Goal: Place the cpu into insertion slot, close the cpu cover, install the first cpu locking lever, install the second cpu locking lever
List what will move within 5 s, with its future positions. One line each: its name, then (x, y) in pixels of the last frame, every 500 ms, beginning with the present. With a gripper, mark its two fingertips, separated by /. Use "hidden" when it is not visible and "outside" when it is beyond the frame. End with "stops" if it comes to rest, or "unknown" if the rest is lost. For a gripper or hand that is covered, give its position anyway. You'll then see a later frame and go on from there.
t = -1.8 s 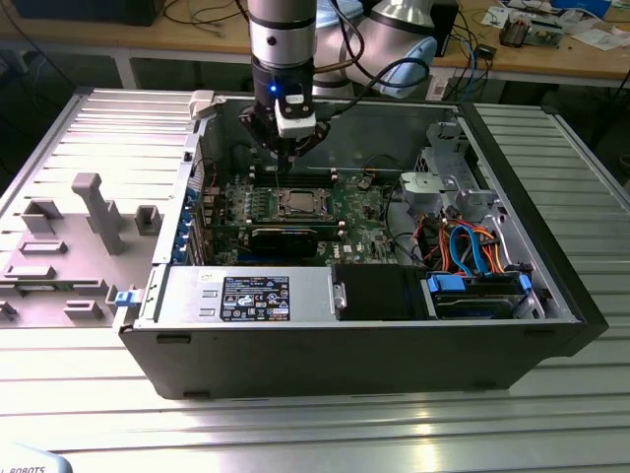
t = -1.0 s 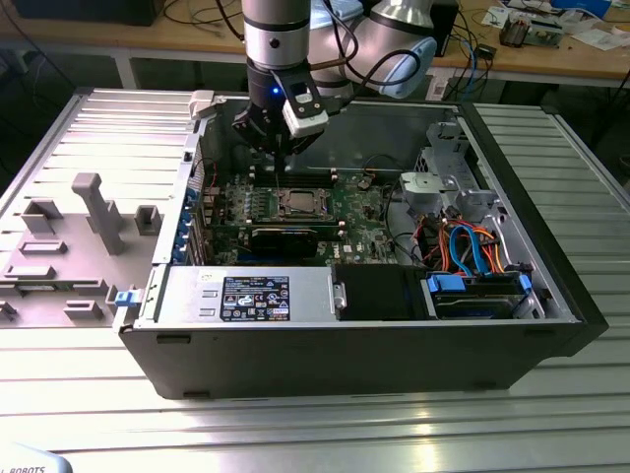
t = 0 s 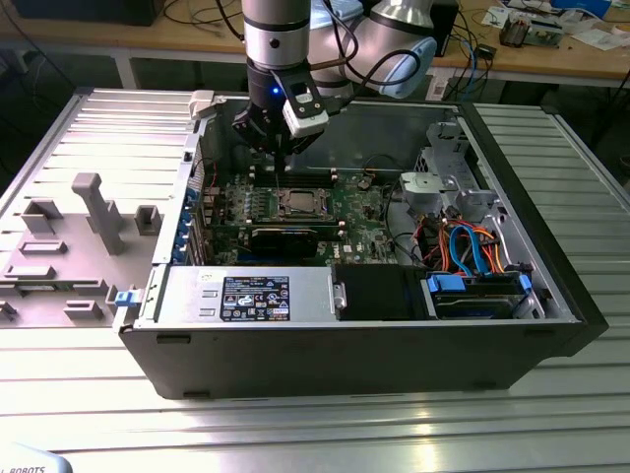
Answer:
gripper: (280, 171)/(280, 171) (280, 171)/(280, 171) (279, 171)/(279, 171) (270, 172)/(270, 172) (269, 173)/(269, 173) (269, 173)/(269, 173) (269, 173)/(269, 173) (269, 171)/(268, 171) stops

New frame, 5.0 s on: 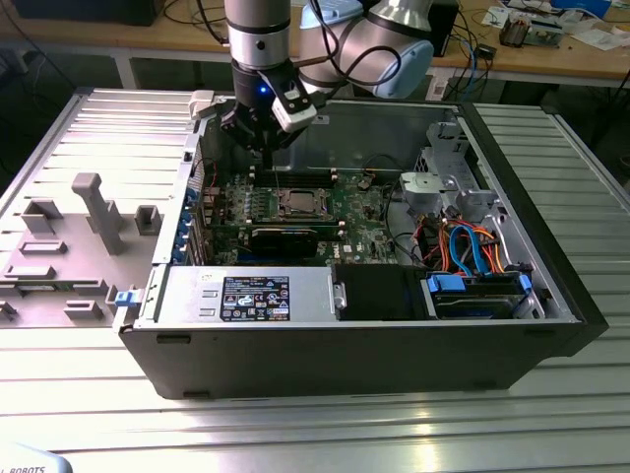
metal cpu locking lever: (276, 174) (276, 174) (276, 174) (277, 174) (279, 174) (286, 177) (295, 179) stops
gripper: (268, 167)/(267, 167) (268, 166)/(267, 166) (268, 166)/(267, 166) (271, 166)/(271, 166) (274, 166)/(274, 166) (278, 166)/(278, 166) (282, 166)/(282, 166) (285, 166)/(284, 166) stops

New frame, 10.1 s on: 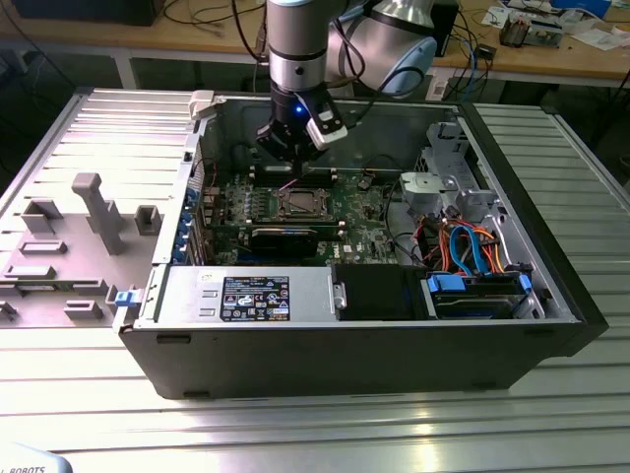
gripper: (297, 176)/(297, 176) (299, 176)/(299, 176) (301, 178)/(301, 178) (304, 179)/(303, 179) (306, 180)/(306, 180) (308, 181)/(308, 181) stops

